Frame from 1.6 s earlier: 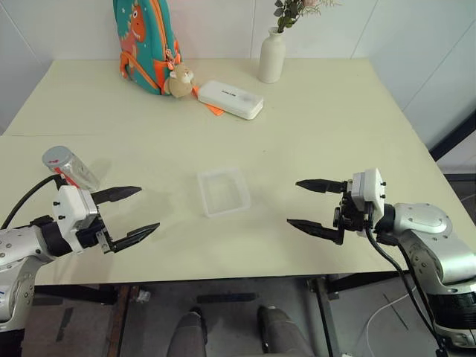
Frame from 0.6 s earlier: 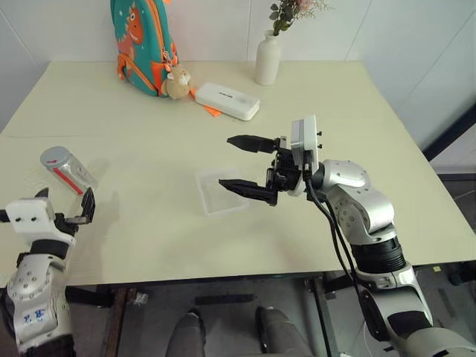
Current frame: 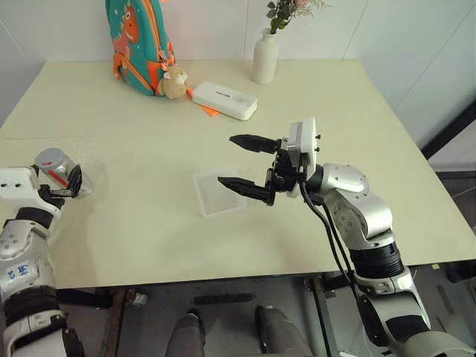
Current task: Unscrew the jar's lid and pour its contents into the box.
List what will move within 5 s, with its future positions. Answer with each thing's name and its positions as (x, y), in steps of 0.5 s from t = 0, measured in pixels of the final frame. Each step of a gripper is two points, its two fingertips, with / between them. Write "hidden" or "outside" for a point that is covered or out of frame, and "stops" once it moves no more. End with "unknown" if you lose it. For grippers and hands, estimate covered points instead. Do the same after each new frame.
silver jar with red stripe: (68, 173) (115, 174) (163, 174) (200, 177) (205, 182) (211, 186) (210, 186) (209, 185) stops
grey lid with red mark: (53, 158) (105, 158) (158, 157) (197, 160) (203, 165) (209, 168) (207, 166) (205, 164) stops
left gripper: (40, 164)/(79, 164) (100, 165)/(128, 172) (160, 166)/(177, 180) (204, 170)/(212, 189) (212, 174)/(220, 192) (221, 177)/(230, 194) (221, 175)/(229, 195) (220, 173)/(227, 196) (221, 173)/(228, 195) stops
right gripper: (229, 138)/(217, 178) (221, 138)/(208, 178) (212, 138)/(199, 178) (201, 143)/(189, 182) (198, 142)/(186, 175) (198, 149)/(192, 177) (199, 143)/(197, 179) (200, 138)/(202, 181) (187, 135)/(186, 179) (180, 136)/(178, 179) (183, 133)/(181, 175)

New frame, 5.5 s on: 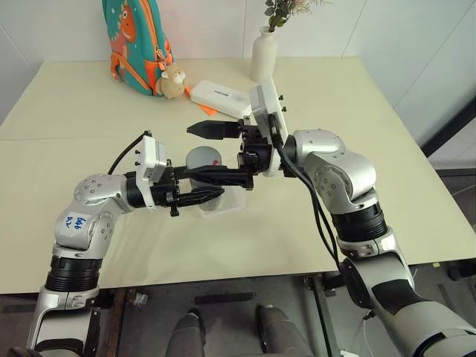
grey lid with red mark: (204, 161) (204, 159) (204, 157) (202, 158) (203, 160) (203, 161) (204, 162) (205, 162) (205, 163) (205, 147) (255, 136)
right gripper: (187, 130)/(184, 172) (183, 130)/(176, 170) (196, 132)/(191, 169) (229, 121)/(223, 156) (211, 127)/(207, 163) (197, 137)/(191, 174) (203, 139)/(198, 176) (197, 141)/(194, 177) (191, 142)/(189, 179) (187, 133)/(187, 159) (244, 125)/(236, 141)

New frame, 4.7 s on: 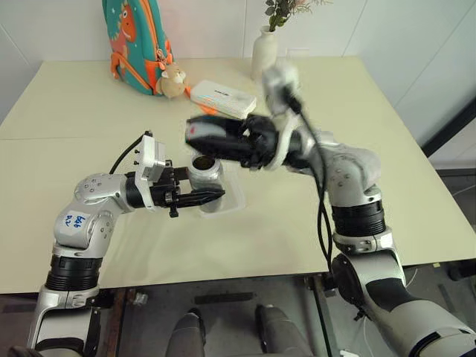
silver jar with red stripe: (207, 183) (199, 181) (193, 167) (190, 166) (187, 152) (187, 137) (198, 132) (200, 138) (149, 139) (99, 140) (76, 154)
grey lid with red mark: (205, 132) (288, 139) (307, 187) (306, 190) stops
left gripper: (218, 171)/(225, 192) (210, 170)/(218, 190) (203, 158)/(212, 176) (201, 157)/(210, 174) (192, 142)/(204, 162) (190, 129)/(203, 140) (206, 129)/(214, 125) (209, 136)/(216, 133) (149, 135)/(164, 134) (89, 134)/(112, 135) (66, 149)/(94, 151)
right gripper: (187, 121)/(186, 141) (283, 127)/(270, 141) (307, 175)/(292, 184) (315, 152)/(293, 170) (291, 158)/(274, 186) (277, 160)/(262, 194) (278, 158)/(262, 189) (278, 157)/(261, 186) (279, 159)/(263, 189) (280, 162)/(264, 191) (277, 165)/(262, 196)

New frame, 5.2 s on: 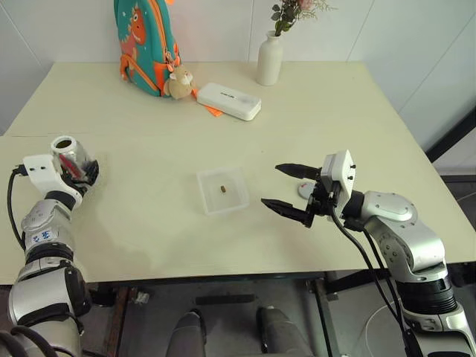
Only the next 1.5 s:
left gripper: (65, 156)/(96, 160) (48, 187)/(85, 193) (104, 167)/(129, 199) (153, 160)/(170, 195)
right gripper: (274, 167)/(261, 199) (272, 169)/(259, 202) (283, 171)/(274, 208) (307, 170)/(293, 203)

